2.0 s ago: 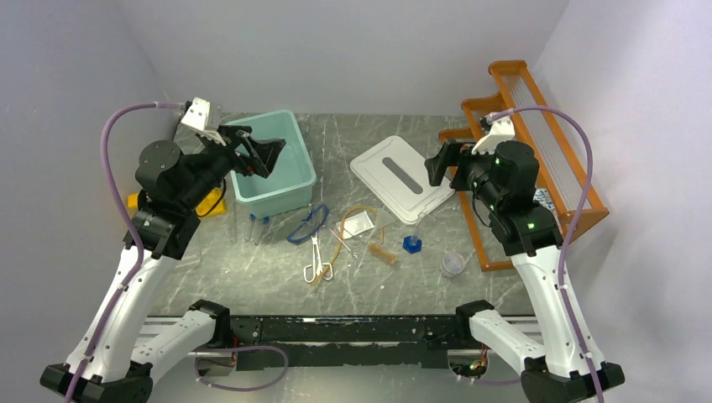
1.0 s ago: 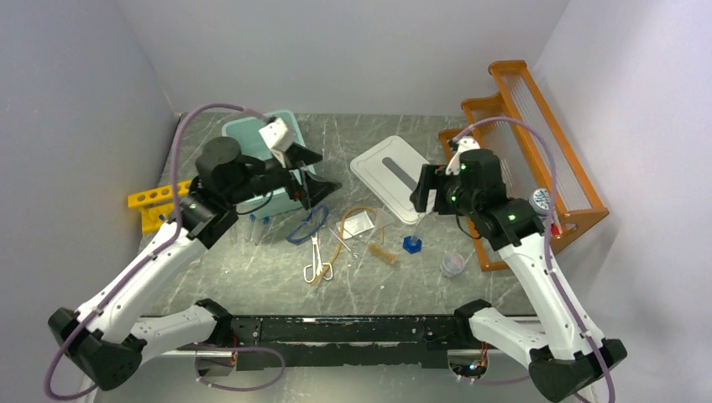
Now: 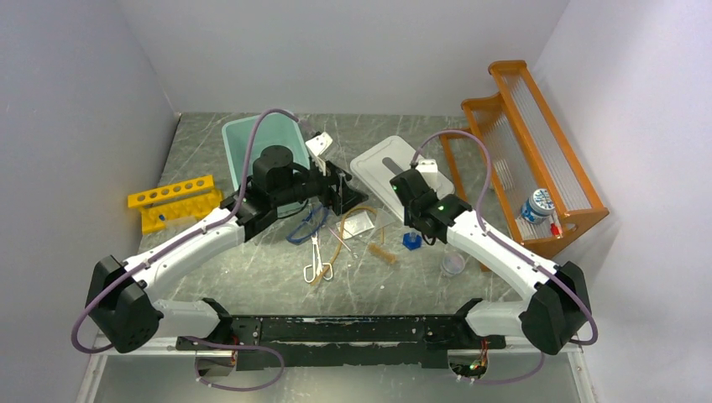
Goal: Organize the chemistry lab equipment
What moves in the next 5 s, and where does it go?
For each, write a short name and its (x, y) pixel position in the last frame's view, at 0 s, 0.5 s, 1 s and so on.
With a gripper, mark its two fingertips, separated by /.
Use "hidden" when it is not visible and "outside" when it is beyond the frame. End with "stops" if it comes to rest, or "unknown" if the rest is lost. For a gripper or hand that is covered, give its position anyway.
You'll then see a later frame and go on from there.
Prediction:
graduated cylinder with blue base: (414, 233) (411, 201) (377, 201) (367, 206) (359, 199) (323, 172) (286, 159) hidden hidden hidden hidden
robot's left gripper: (353, 177)/(368, 196) (371, 190)/(383, 210) (388, 180)/(399, 202) (387, 201)/(389, 205) (384, 191)/(385, 196) (335, 151)/(339, 153) (285, 144)/(290, 143) (291, 173)/(296, 171) (296, 177)/(303, 173) (289, 155)/(303, 150) (286, 130)/(303, 130)
robot's right gripper: (414, 214)/(420, 214) (418, 181)/(425, 182) (388, 178)/(393, 176) (377, 183)/(381, 182) (368, 171)/(381, 168) (373, 124)/(394, 127) (376, 136)/(395, 140) (371, 149)/(391, 150) (366, 159)/(386, 160) (371, 155)/(394, 157) (364, 186)/(388, 189)

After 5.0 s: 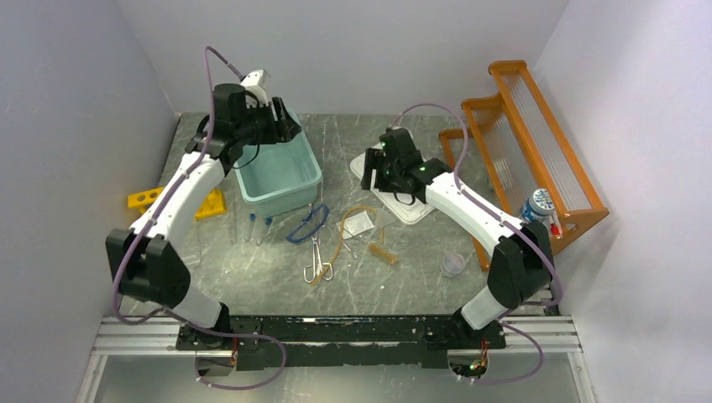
brown test tube brush: (378, 252) (378, 252) (378, 252) (376, 252) (374, 246) (375, 219) (376, 192) (359, 176) (346, 170) (333, 163) (298, 141)
robot's left gripper: (285, 129)/(302, 129) (313, 149)/(331, 158) (314, 147)/(333, 156) (315, 147)/(334, 156) (315, 146)/(334, 152) (310, 152)/(329, 149) (319, 163)/(336, 158) (337, 151)/(350, 146) (341, 141)/(344, 140) (341, 141)/(341, 141) (295, 109)/(296, 109)
robot's right gripper: (364, 183)/(388, 185) (371, 226)/(386, 227) (356, 237)/(365, 233) (358, 243)/(359, 242) (359, 234)/(359, 234) (356, 199)/(356, 199) (369, 171)/(369, 171) (348, 152)/(348, 152) (337, 154)/(337, 154) (330, 158)/(336, 156) (343, 139)/(358, 138)

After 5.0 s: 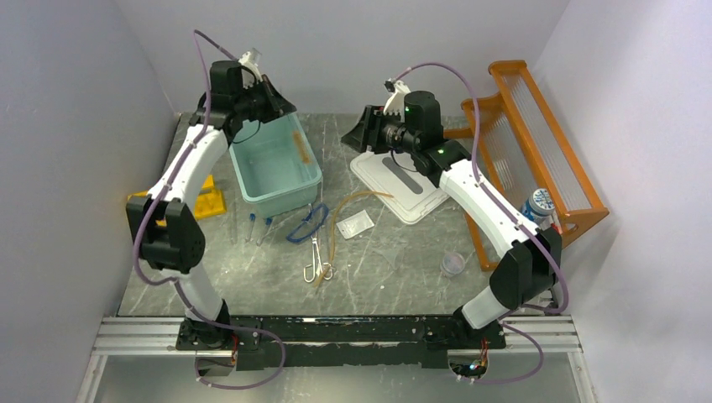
brown test tube brush: (298, 141) (294, 170) (301, 173) (301, 173) hidden hidden (301, 173) (301, 173) hidden (301, 173) (301, 173)
clear plastic funnel: (387, 252) (387, 252) (387, 252) (387, 252) (387, 252) (386, 253) (385, 253) (384, 237) (370, 176) (314, 136) (287, 171)
robot's left gripper: (296, 109)/(296, 109) (295, 151)/(296, 151) (296, 162)/(305, 158) (302, 133)/(320, 134) (372, 198)/(380, 216) (380, 252)/(377, 267) (386, 253)/(383, 262) (382, 253)/(382, 254) (360, 173)/(360, 173) (305, 142)/(306, 142) (285, 169)/(286, 169)
robot's right gripper: (343, 139)/(358, 138) (347, 147)/(363, 147) (353, 157)/(370, 158) (390, 164)/(407, 170) (410, 178)/(426, 187) (411, 187)/(426, 196) (413, 189)/(428, 198) (414, 187)/(429, 196) (413, 163)/(427, 172) (376, 149)/(392, 153) (361, 145)/(377, 148)

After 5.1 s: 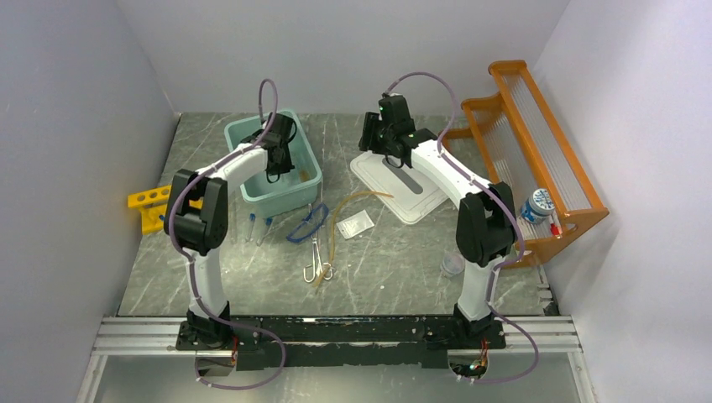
amber rubber tubing: (340, 223) (340, 223) (340, 223) (340, 223) (339, 224) (342, 217) (344, 209) (350, 194) (348, 172) (354, 169) (355, 167)
metal crucible tongs: (317, 260) (317, 260) (317, 260) (317, 260) (317, 260) (323, 258) (329, 255) (340, 246) (344, 238) stops
robot's left gripper: (283, 171)/(283, 171) (280, 167)/(284, 166) (278, 149)/(292, 146) (278, 122)/(298, 121) (266, 137)/(288, 138) (262, 142)/(284, 144) (265, 142)/(287, 145) (289, 154)/(307, 158) (322, 167)/(336, 174) (339, 165)/(352, 172) (349, 162)/(358, 167)
robot's right gripper: (361, 145)/(377, 147) (362, 143)/(379, 145) (359, 151)/(376, 152) (344, 190)/(357, 191) (341, 203)/(352, 205) (344, 202)/(347, 203) (345, 198)/(345, 198) (353, 157)/(353, 157) (354, 141)/(354, 141) stops

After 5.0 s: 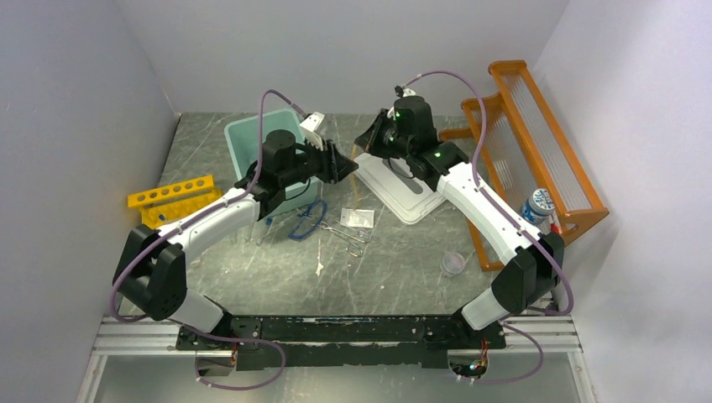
amber rubber tubing: (355, 167) (353, 176) (293, 108) (271, 147) (270, 153) (269, 159) (268, 166) (269, 165) (277, 162) stops
robot's left gripper: (350, 161)/(358, 166) (356, 149)/(356, 149) (290, 95)/(290, 95) (264, 114)/(264, 114) (280, 152)/(280, 152) (261, 168)/(261, 168) (251, 161)/(251, 161) (249, 142)/(262, 140) (236, 127)/(263, 126) (260, 148)/(286, 155) (266, 147)/(289, 155)
robot's right gripper: (358, 141)/(358, 141) (351, 138)/(362, 142) (358, 117)/(374, 122) (354, 121)/(368, 126) (353, 127)/(367, 132) (353, 131)/(367, 136) (353, 134)/(367, 140) (353, 136)/(367, 141) (346, 165)/(365, 167) (347, 231)/(363, 226) (344, 232)/(351, 228)

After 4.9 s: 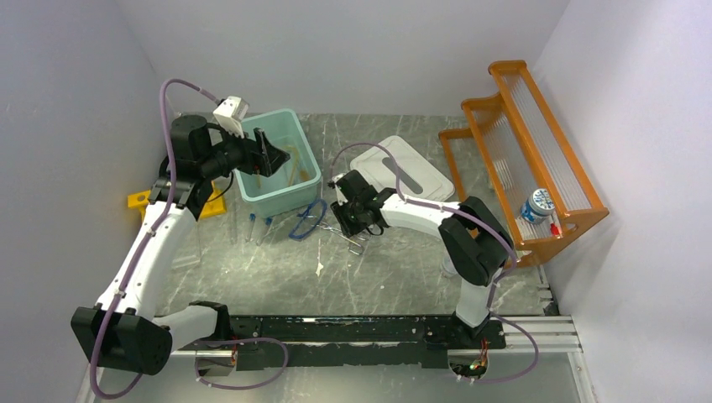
robot's left gripper: (266, 148)/(289, 155) (268, 146)/(289, 153) (269, 147)/(290, 154) (270, 146)/(291, 152) (272, 144)/(292, 148) (294, 158)/(311, 157) (324, 168)/(333, 163) (329, 163)/(333, 160) (329, 162)/(332, 160) (321, 132)/(321, 131) (277, 146)/(278, 146)
robot's right gripper: (344, 232)/(351, 228) (340, 228)/(347, 223) (343, 226)/(350, 222) (347, 225)/(348, 224) (355, 223)/(357, 222) (350, 200)/(351, 199) (331, 169)/(332, 169) (328, 170)/(329, 170) (324, 173)/(326, 172) (324, 162)/(337, 160) (340, 154)/(355, 154)

